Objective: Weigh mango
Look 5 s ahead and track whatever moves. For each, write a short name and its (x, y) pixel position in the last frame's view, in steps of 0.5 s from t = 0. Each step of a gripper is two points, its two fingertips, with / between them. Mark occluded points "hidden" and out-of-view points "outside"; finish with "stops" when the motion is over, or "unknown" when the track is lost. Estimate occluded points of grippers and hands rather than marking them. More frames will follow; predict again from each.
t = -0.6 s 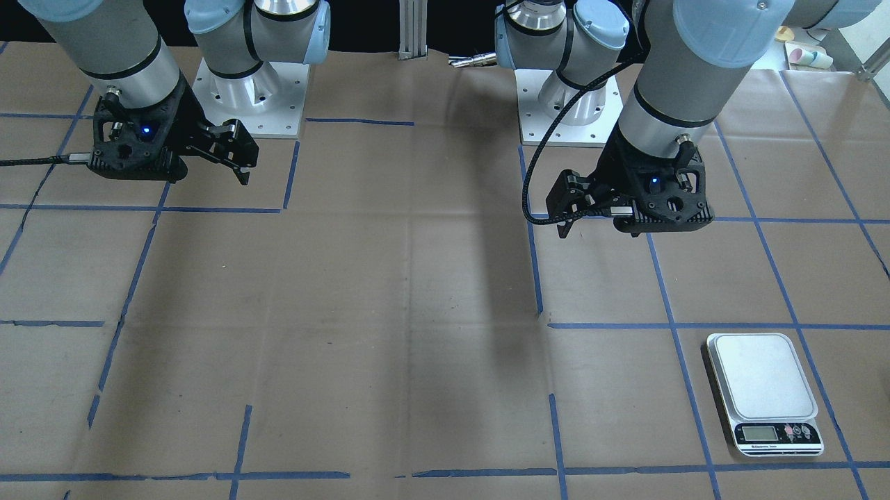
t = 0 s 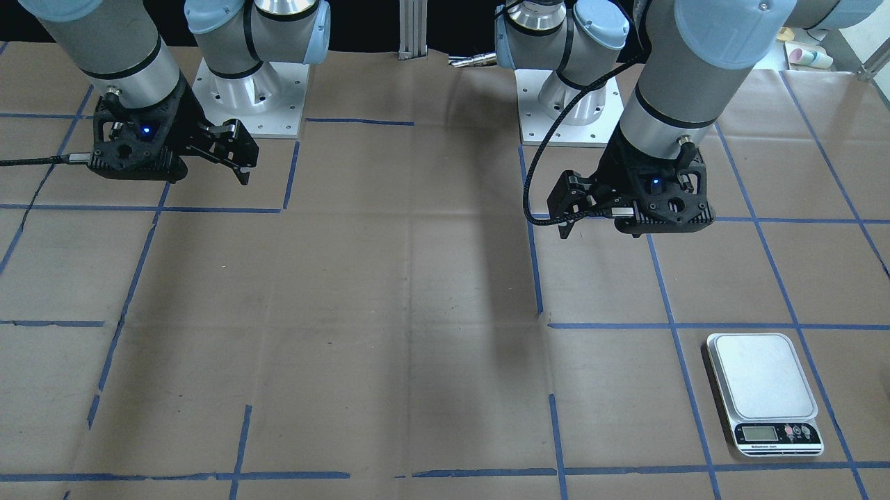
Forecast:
robot's left gripper: (631, 234)/(566, 235) (680, 249)/(616, 252) (834, 292)/(772, 293) outside outside outside outside outside outside outside (823, 387)/(790, 388)

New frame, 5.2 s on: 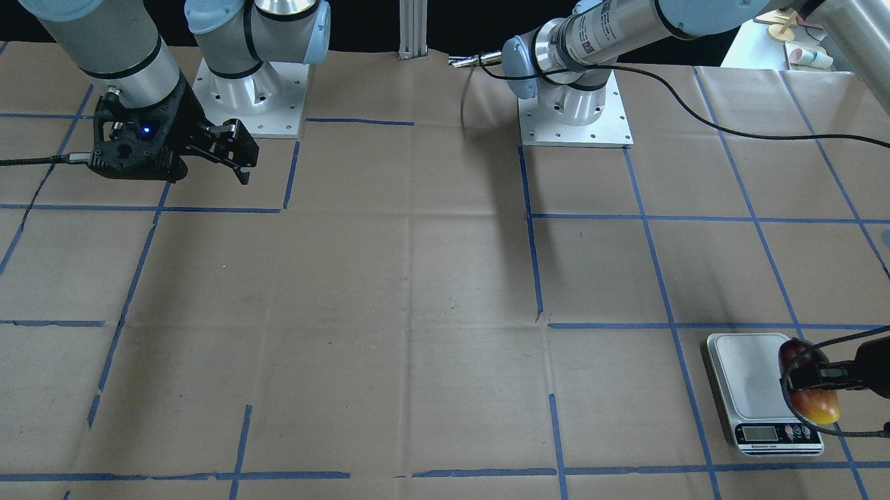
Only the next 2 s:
red-yellow mango: (809, 382) (797, 381) (784, 381) stops
robot's left gripper: (796, 387)/(764, 387) (804, 388)/(762, 389) (836, 355)/(780, 358) (750, 286)/(689, 293) (639, 227)/(575, 227)

